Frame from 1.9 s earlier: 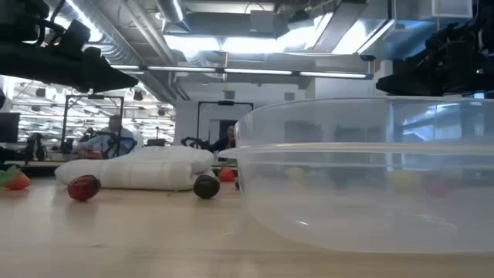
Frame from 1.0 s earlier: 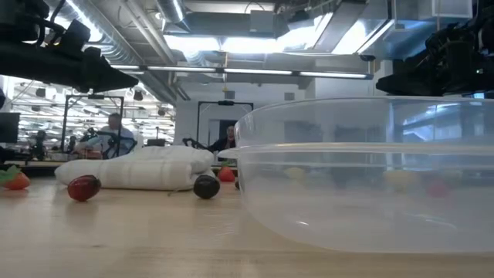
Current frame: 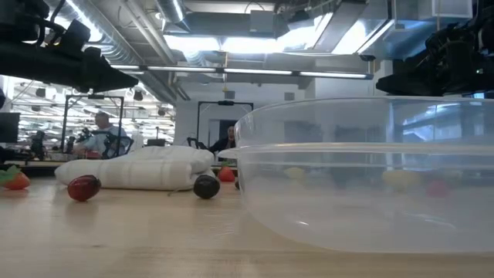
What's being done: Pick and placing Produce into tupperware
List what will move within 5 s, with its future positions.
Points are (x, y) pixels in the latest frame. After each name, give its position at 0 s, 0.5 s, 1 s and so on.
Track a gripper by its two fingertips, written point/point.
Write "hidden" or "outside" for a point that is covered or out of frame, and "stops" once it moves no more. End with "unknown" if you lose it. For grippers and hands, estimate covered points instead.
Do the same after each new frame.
robot's left gripper: (135, 85)/(138, 84) (135, 85)/(138, 84) (135, 85)/(138, 84) (135, 85)/(138, 84) (135, 85)/(138, 84) (135, 84)/(138, 84) (135, 75)/(138, 74) (135, 74)/(138, 73) (135, 74)/(138, 73) (135, 75)/(138, 73) (135, 82)/(138, 81)
robot's right gripper: (376, 88)/(373, 91) (376, 88)/(373, 91) (376, 88)/(373, 91) (376, 88)/(373, 91) (376, 87)/(373, 90) (378, 79)/(372, 90) (376, 67)/(369, 83) (371, 106)/(366, 117) (412, 167)/(391, 164) (404, 191)/(384, 180) (404, 201)/(389, 192)

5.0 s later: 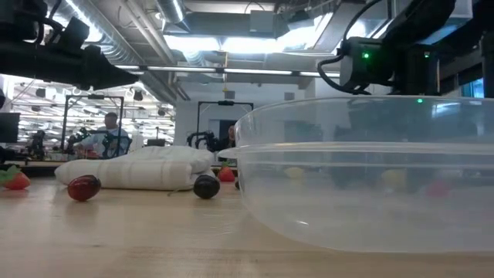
yellow lemon: (402, 180) (391, 166) (319, 82) (320, 102) (338, 136) (357, 171) (367, 177) (373, 178) (379, 178) (385, 178) (387, 178)
pink raspberry: (437, 188) (437, 188) (437, 188) (437, 188) (437, 188) (437, 188) (437, 188) (437, 188) (437, 188) (437, 188) (398, 140)
clear plastic container: (369, 172) (369, 172) (369, 172) (369, 171) (371, 165) (372, 159) (373, 169) stops
robot's right gripper: (405, 202)/(389, 192) (389, 192)/(381, 186) (304, 61)/(293, 79) (319, 134)/(301, 149) (356, 186)/(332, 195) (360, 191)/(334, 200) (363, 119)/(335, 143) (440, 136)/(422, 138) (449, 200)/(427, 193) (445, 216)/(429, 210) (439, 212)/(431, 210)

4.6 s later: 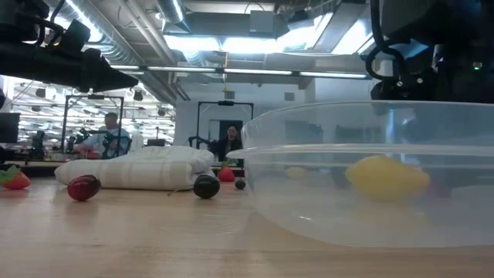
yellow lemon: (387, 178) (387, 178) (387, 178) (388, 179) (389, 179) (390, 179) (393, 179) (396, 179) stops
pink raspberry: (437, 188) (384, 122) (332, 56) (328, 83) (336, 134) (343, 176) (347, 181) (350, 186) stops
robot's right gripper: (442, 215)/(430, 211) (434, 198)/(427, 196) (334, 73)/(328, 80) (319, 124)/(309, 131) (342, 195)/(332, 196) (348, 199)/(333, 201) (359, 161)/(338, 169) (388, 110)/(389, 112) (435, 157)/(440, 152) (447, 187)/(453, 182) (454, 186)/(456, 185)

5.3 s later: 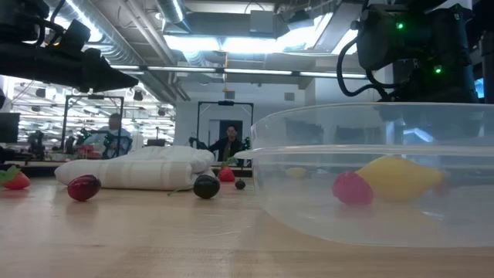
red strawberry: (445, 184) (421, 144) (362, 97) (329, 76) (388, 141) (408, 164) (458, 192) (487, 206) stops
robot's right gripper: (455, 185)/(455, 185) (416, 152)/(416, 152) (344, 68)/(344, 68) (351, 89)/(351, 89) (426, 146)/(426, 146) (436, 165)/(436, 165) (439, 162)/(435, 166) (401, 149)/(398, 152) (334, 87)/(334, 91) (320, 117)/(328, 122) (329, 164)/(338, 166)

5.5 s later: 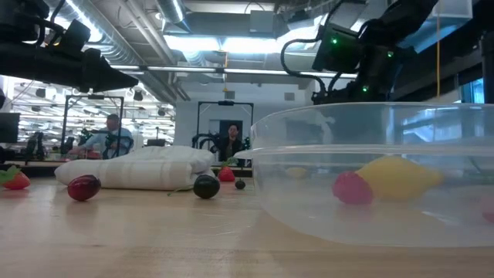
dark blackberry: (341, 178) (341, 178) (341, 172) (334, 141) (306, 91) (295, 99) (308, 165) (311, 180) (303, 190) (292, 191) (285, 192)
robot's right gripper: (329, 176)/(338, 177) (329, 194)/(338, 193) (334, 195)/(339, 194) (310, 151)/(314, 155) (285, 47)/(282, 62) (281, 115)/(275, 129) (294, 169)/(286, 178) (296, 167)/(286, 180) (298, 63)/(293, 81) (333, 112)/(344, 113) (345, 142)/(356, 139)

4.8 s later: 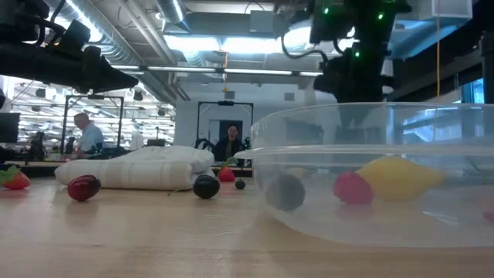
red cherry with stem: hidden hidden hidden hidden hidden (334, 144) (311, 93) (329, 113) (339, 158) (339, 172) (337, 176)
robot's right gripper: (342, 134)/(354, 132) (349, 150)/(359, 147) (357, 179)/(368, 176) (359, 191)/(369, 189) (359, 190)/(363, 189) (314, 152)/(318, 154) (301, 81)/(299, 89) (326, 132)/(319, 138) (338, 193)/(330, 194) stops

